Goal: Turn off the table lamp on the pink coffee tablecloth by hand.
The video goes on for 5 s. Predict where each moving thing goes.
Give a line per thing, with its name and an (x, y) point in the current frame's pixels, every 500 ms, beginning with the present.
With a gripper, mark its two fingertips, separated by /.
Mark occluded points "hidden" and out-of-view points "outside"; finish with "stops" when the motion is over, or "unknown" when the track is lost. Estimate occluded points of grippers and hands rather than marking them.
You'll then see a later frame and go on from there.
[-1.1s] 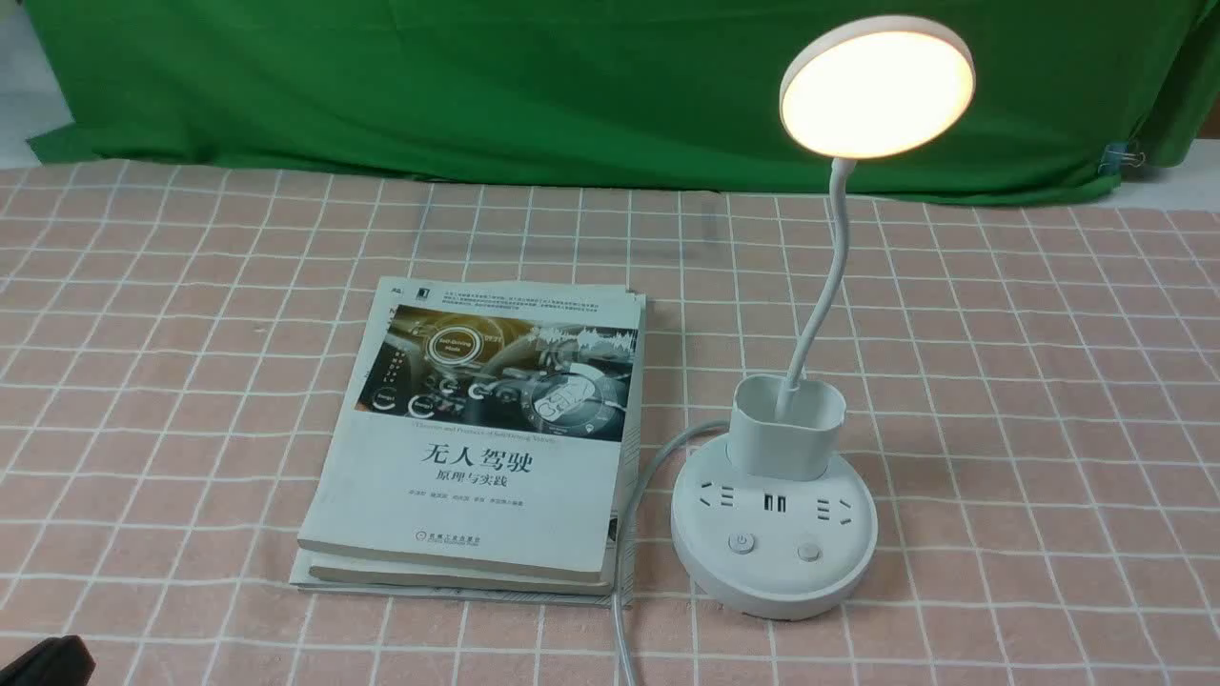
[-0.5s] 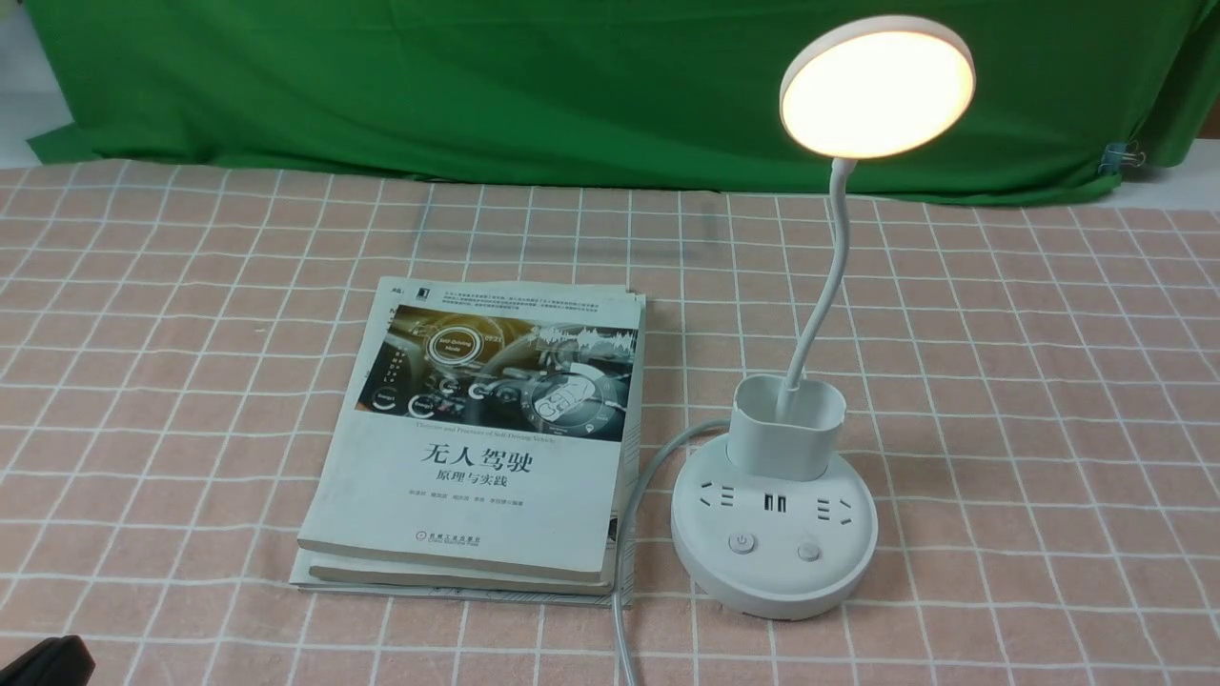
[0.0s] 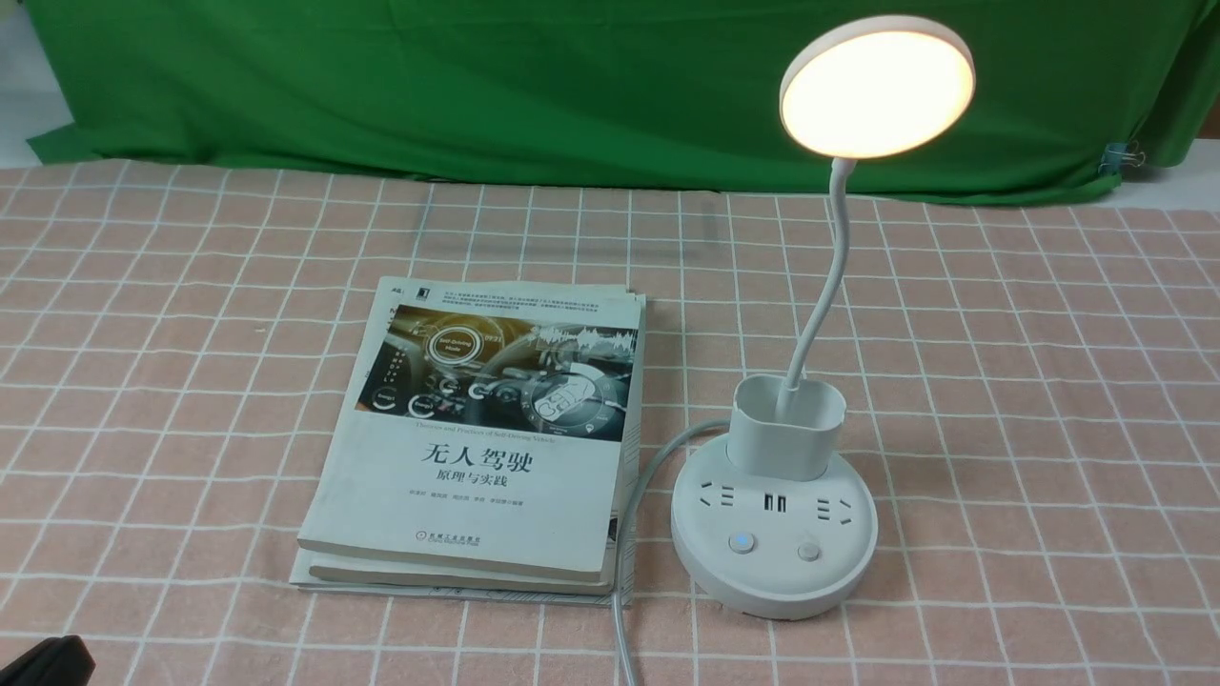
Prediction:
right gripper: outside outside outside (1125, 625)/(1113, 614) (1041, 606)/(1029, 595) (926, 579)/(915, 569) (826, 557)/(814, 548) (816, 560)/(804, 551) (815, 549)/(803, 542) (810, 564)/(799, 555) (825, 551)/(813, 542)

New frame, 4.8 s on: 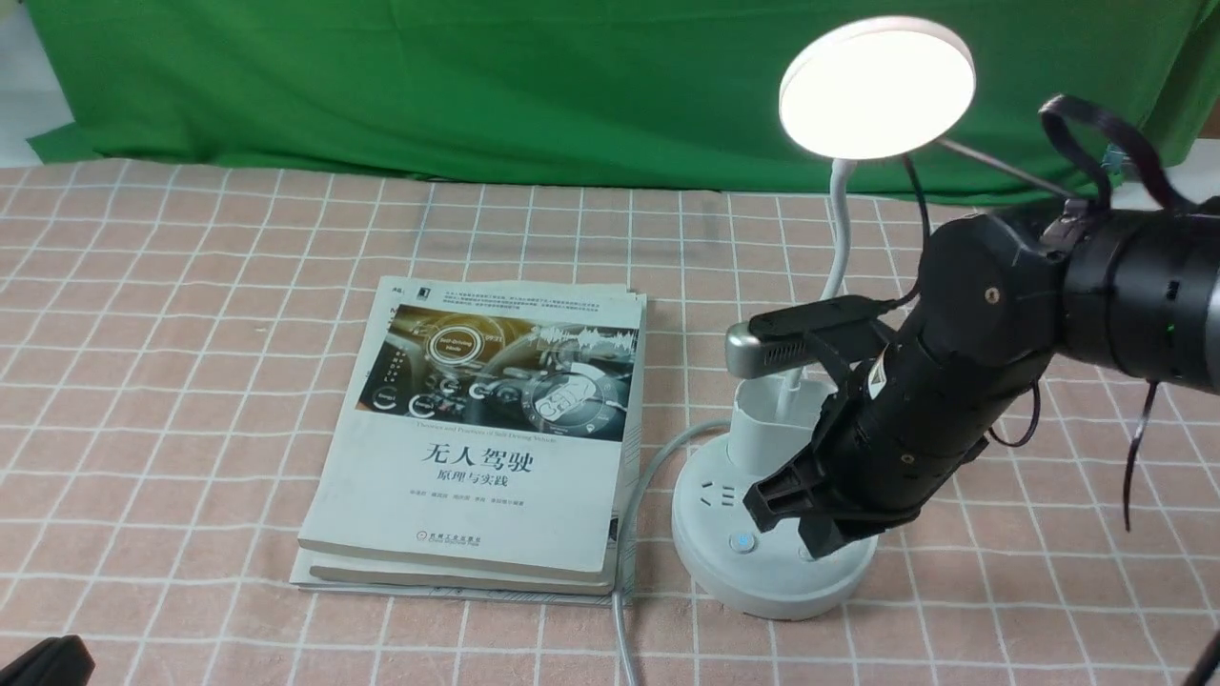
right gripper: (820, 556)/(808, 547) (835, 541)/(823, 532) (882, 572)/(870, 562) (929, 602)/(916, 591) (976, 633)/(963, 621) outside outside outside outside outside outside

